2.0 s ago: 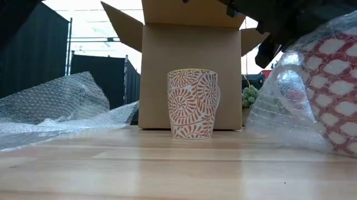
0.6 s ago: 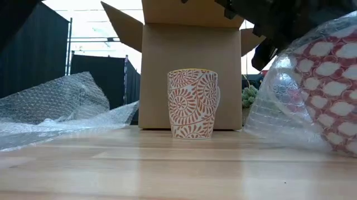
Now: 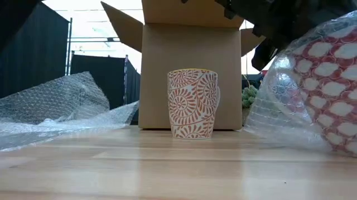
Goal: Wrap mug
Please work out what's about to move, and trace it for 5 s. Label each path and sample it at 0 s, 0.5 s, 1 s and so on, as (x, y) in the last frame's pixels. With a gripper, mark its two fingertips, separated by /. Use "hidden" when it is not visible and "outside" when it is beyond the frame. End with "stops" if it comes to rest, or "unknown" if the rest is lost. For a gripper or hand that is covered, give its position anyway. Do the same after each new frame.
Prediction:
red and white lattice-pattern mug: (335, 91) (334, 90) (334, 90) (333, 90) (332, 89) (331, 89) (329, 89) (328, 90) (326, 90) (321, 93) (327, 94)
left gripper: (340, 64)/(351, 47) (339, 64)/(350, 47) (339, 64)/(350, 48) (338, 64)/(349, 48) (338, 65)/(349, 48) (337, 65)/(348, 49) (334, 67)/(345, 51) (330, 69)/(343, 54) (327, 70)/(340, 55) (321, 64)/(336, 51) (332, 57)/(348, 45)

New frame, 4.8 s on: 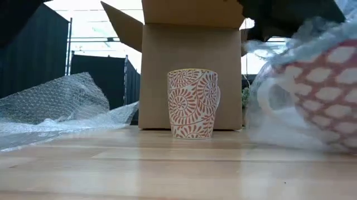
red and white lattice-pattern mug: (326, 95) (328, 94) (330, 93) (335, 94) stops
left gripper: (329, 58)/(346, 46) (337, 56)/(351, 44) (344, 55)/(354, 42) (349, 53)/(356, 40) (349, 54)/(356, 40) (346, 56)/(356, 39) (346, 57)/(356, 39) (347, 56)/(356, 38) (348, 55)/(356, 38) (349, 54)/(356, 39) (350, 53)/(356, 39)

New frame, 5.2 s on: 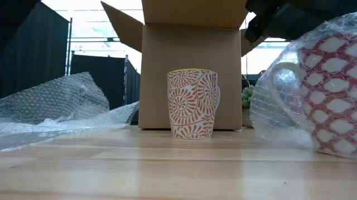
red and white lattice-pattern mug: (336, 94) (336, 94) (336, 94) (336, 94) (336, 94) (337, 92) (345, 84) (344, 86) (343, 87) (340, 89) (338, 89)
clear bubble wrap sheet: (313, 90) (313, 90) (313, 90) (313, 90) (313, 90) (314, 88) (317, 83) (317, 86) (318, 87) (320, 88) (318, 90)
left gripper: (350, 53)/(356, 38) (350, 52)/(356, 38) (350, 52)/(356, 37) (350, 52)/(356, 37) (350, 51)/(356, 37) (351, 45)/(356, 31) (353, 27)/(356, 15) (351, 52)/(356, 37) (345, 62)/(355, 47) (337, 72)/(351, 56) (338, 78)/(352, 61)

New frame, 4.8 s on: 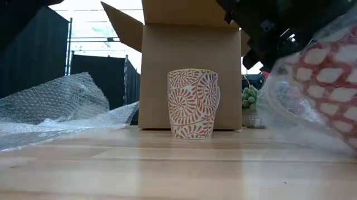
red and white lattice-pattern mug: (337, 89) (339, 89) (340, 89) (340, 89) (344, 90) (348, 90) (352, 91) stops
clear bubble wrap sheet: (318, 90) (319, 90) (319, 90) (319, 90) (321, 91) (322, 92) (324, 93) stops
left gripper: (337, 78)/(351, 61) (339, 78)/(353, 61) (339, 78)/(353, 61) (339, 78)/(353, 61) (345, 69)/(354, 54) (350, 61)/(355, 46) (355, 52)/(356, 38) stops

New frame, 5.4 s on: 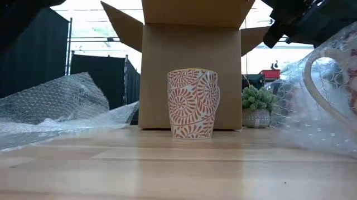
clear bubble wrap sheet: (325, 95) (325, 95) (325, 94) (325, 94) (325, 94) (324, 93) (322, 92) (325, 88) (328, 86) stops
left gripper: (356, 52)/(356, 39) (356, 34)/(356, 23) (356, 23)/(356, 11) (356, 23)/(356, 11) (356, 23)/(356, 11) (356, 29)/(356, 18) (356, 49)/(356, 22) outside outside (356, 33)/(356, 20) (356, 34)/(356, 21)

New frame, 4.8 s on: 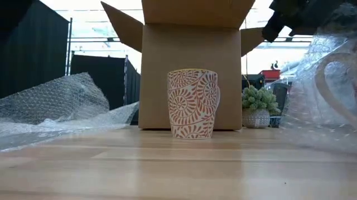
clear bubble wrap sheet: (329, 87) (329, 87) (329, 87) (329, 87) (328, 88) (327, 90) (325, 92) (325, 94) (325, 94) (326, 95) (328, 96)
left gripper: (356, 33)/(356, 21) (356, 34)/(356, 21) (356, 34)/(356, 22) (356, 34)/(356, 22) (356, 35)/(356, 22) (356, 35)/(356, 22) (356, 36)/(356, 23) (356, 30)/(356, 18) (356, 21)/(356, 10) (356, 18)/(356, 7) (356, 41)/(356, 22)

